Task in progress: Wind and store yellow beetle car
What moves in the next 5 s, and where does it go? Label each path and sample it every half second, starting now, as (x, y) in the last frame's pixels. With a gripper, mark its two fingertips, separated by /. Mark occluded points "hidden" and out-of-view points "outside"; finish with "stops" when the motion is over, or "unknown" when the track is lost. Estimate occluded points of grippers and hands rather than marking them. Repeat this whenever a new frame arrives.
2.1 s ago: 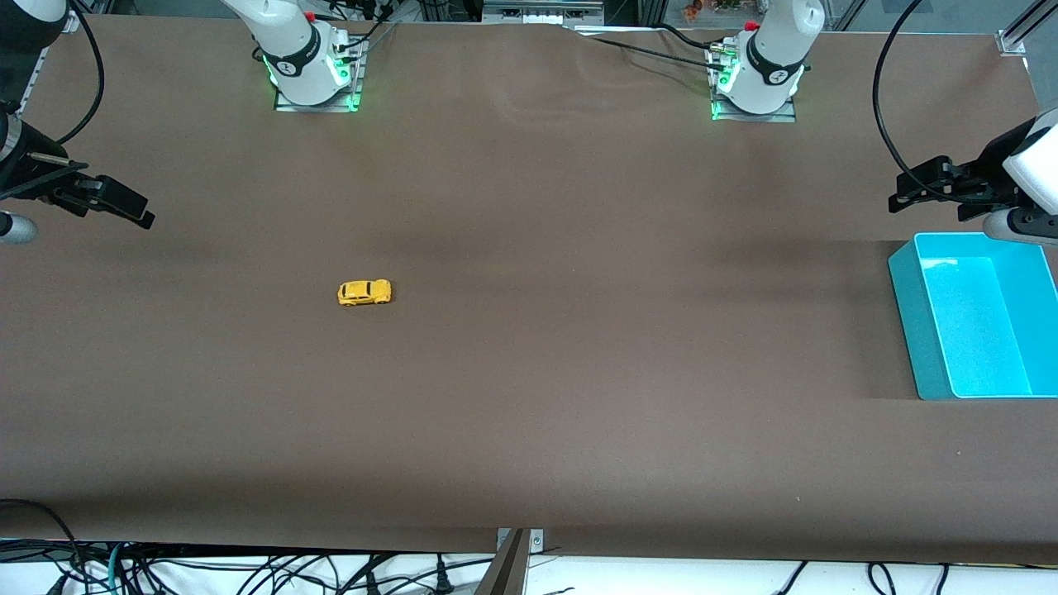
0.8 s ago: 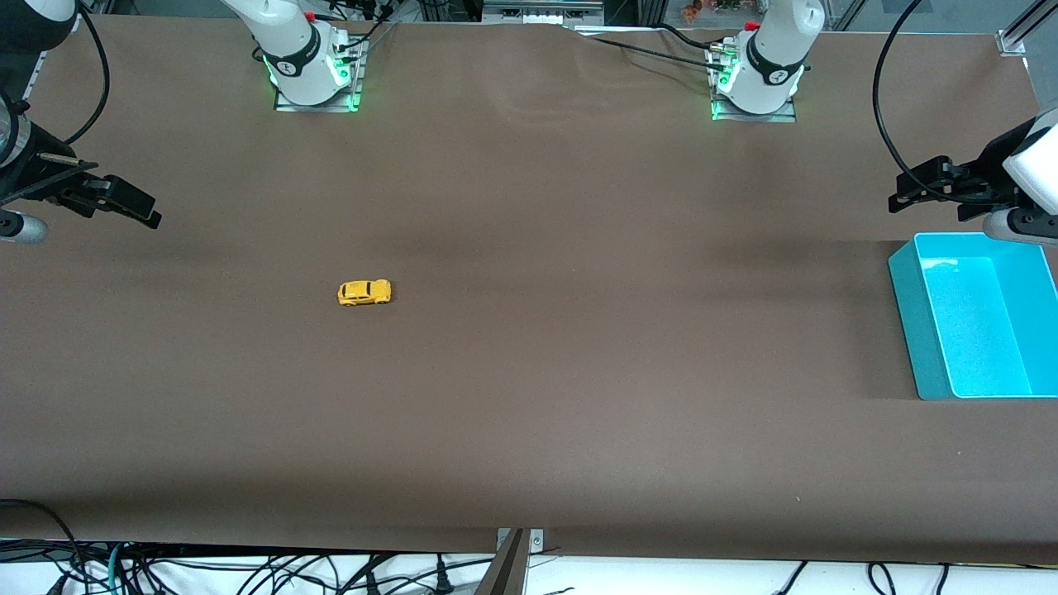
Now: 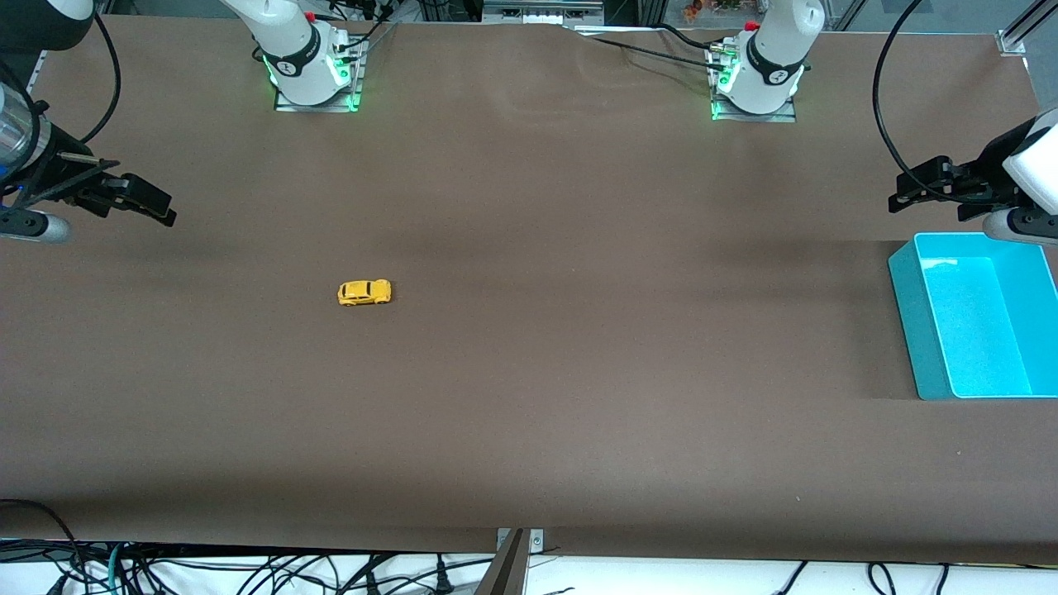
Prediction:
yellow beetle toy car: (364, 293) (364, 293) (364, 293) (364, 293) (364, 293) (364, 293) (364, 293) (364, 293) (364, 292) (361, 291) (342, 290)
robot's right gripper: (110, 212)/(169, 220) (117, 212)/(176, 220) (121, 209)/(180, 217) (138, 212)/(197, 217) (170, 244)/(223, 217) (259, 256)/(289, 210) (320, 285)/(332, 241) (351, 302)/(354, 263) (360, 305)/(361, 273) (361, 302)/(361, 284) (342, 302)/(343, 283)

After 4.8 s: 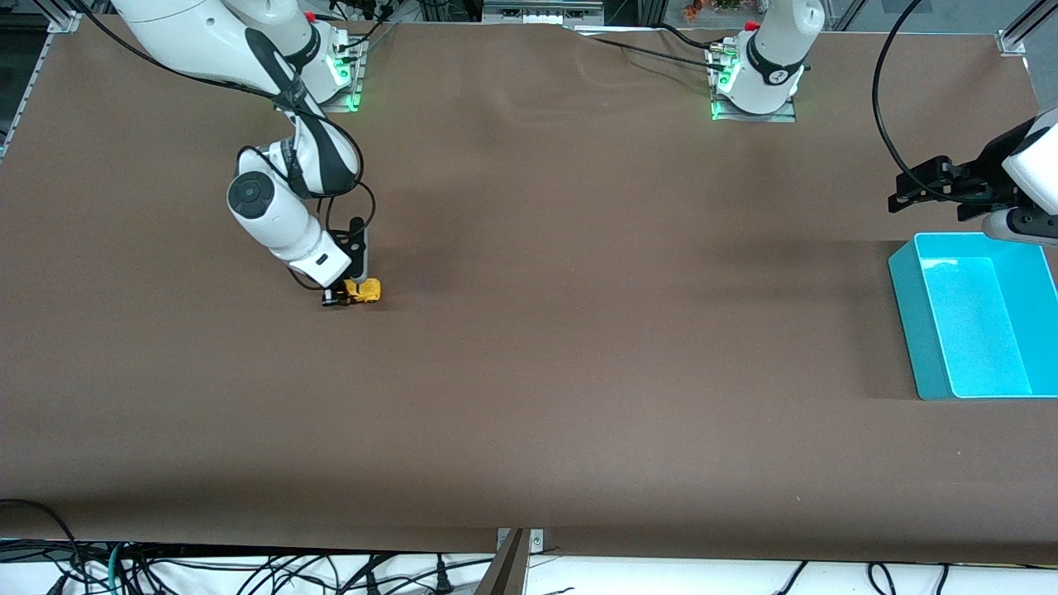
yellow beetle toy car: (355, 291) (313, 289) (271, 287) (257, 281) (257, 272) (258, 264) (435, 265) (644, 268) (802, 267) (860, 266) (860, 266)
robot's left gripper: (888, 210)/(950, 219) (888, 210)/(950, 219) (888, 210)/(950, 219) (888, 210)/(950, 219) (888, 210)/(950, 219) (888, 210)/(950, 219) (888, 210)/(950, 219) (888, 211)/(950, 220) (882, 215)/(943, 223) (862, 215)/(920, 232) (835, 207)/(875, 248)
robot's right gripper: (350, 302)/(350, 283) (315, 300)/(317, 281) (268, 299)/(269, 280) (237, 296)/(238, 276) (233, 294)/(234, 274) (231, 280)/(229, 241) (213, 277)/(209, 235) (205, 281)/(211, 236) (187, 284)/(204, 241) (138, 285)/(171, 248) (74, 285)/(129, 263)

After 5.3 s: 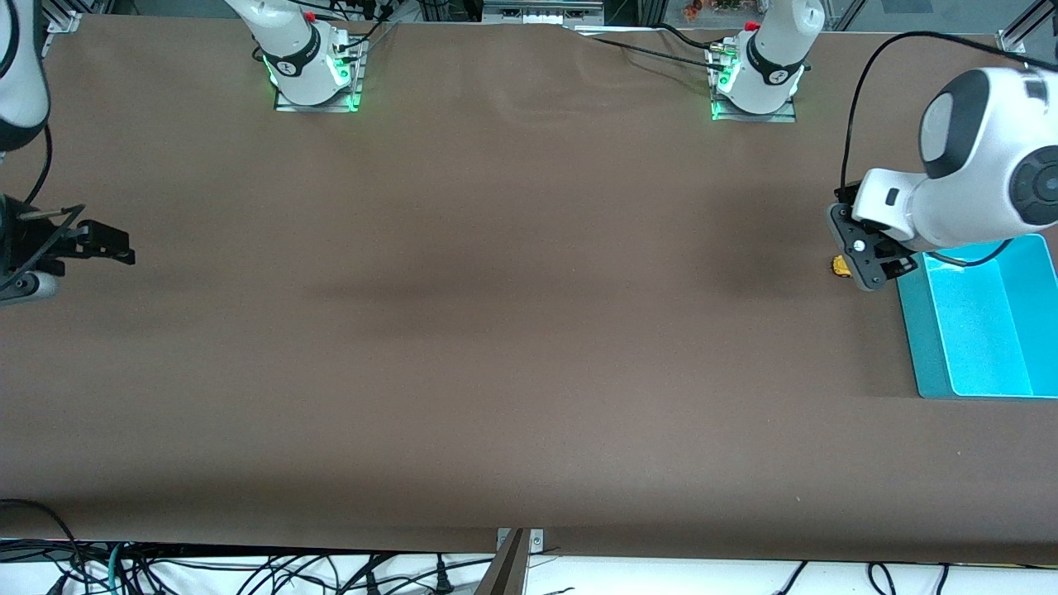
yellow beetle toy car: (860, 266) (860, 266) (860, 266) (860, 266) (860, 266) (859, 266) (859, 263) (862, 261) (893, 257) (933, 257) (969, 267)
robot's left gripper: (832, 216)/(856, 264) (824, 228)/(832, 274) (848, 232)/(848, 273) (860, 233)/(864, 272) (856, 248)/(861, 285) (850, 248)/(855, 285) (849, 260)/(852, 279) (849, 255)/(852, 274) (861, 248)/(863, 269) (935, 248)/(937, 270) (966, 264)/(967, 286)
robot's right gripper: (67, 269)/(131, 258) (6, 206)/(75, 210) (33, 194)/(97, 198) (56, 212)/(120, 215) (58, 217)/(121, 220) (63, 219)/(125, 222) (67, 220)/(129, 223) stops

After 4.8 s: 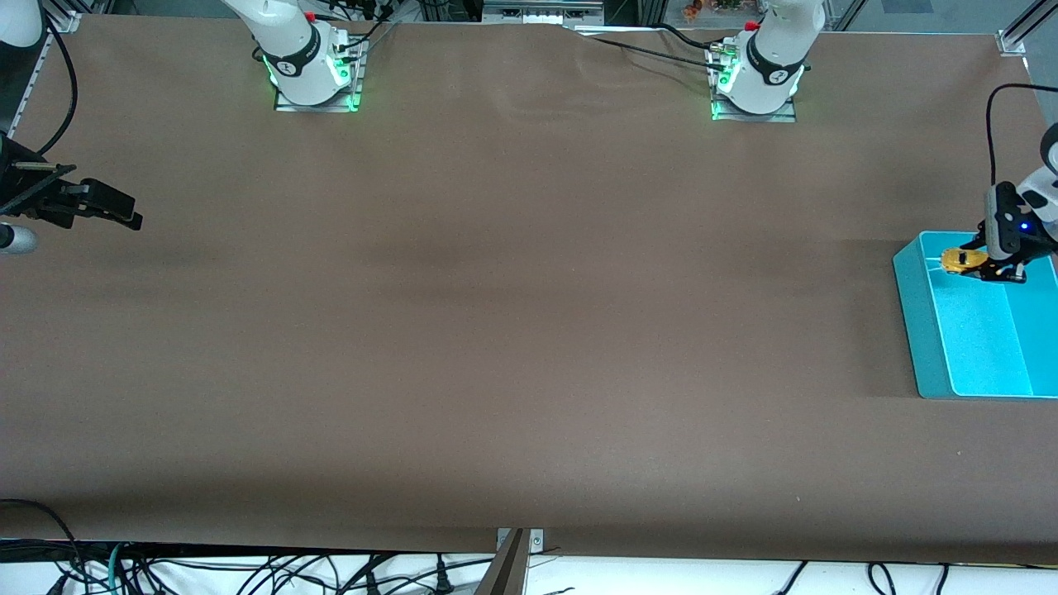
yellow beetle toy car: (969, 261) (969, 280) (966, 294) (963, 307) stops
robot's left gripper: (959, 257)/(960, 278) (956, 275)/(958, 296) (952, 292)/(955, 312) (950, 303)/(954, 323) (946, 304)/(950, 325) (947, 288)/(953, 328) (949, 248)/(960, 294) (869, 245)/(899, 285) (848, 228)/(902, 250) (831, 209)/(894, 223) (854, 209)/(919, 220)

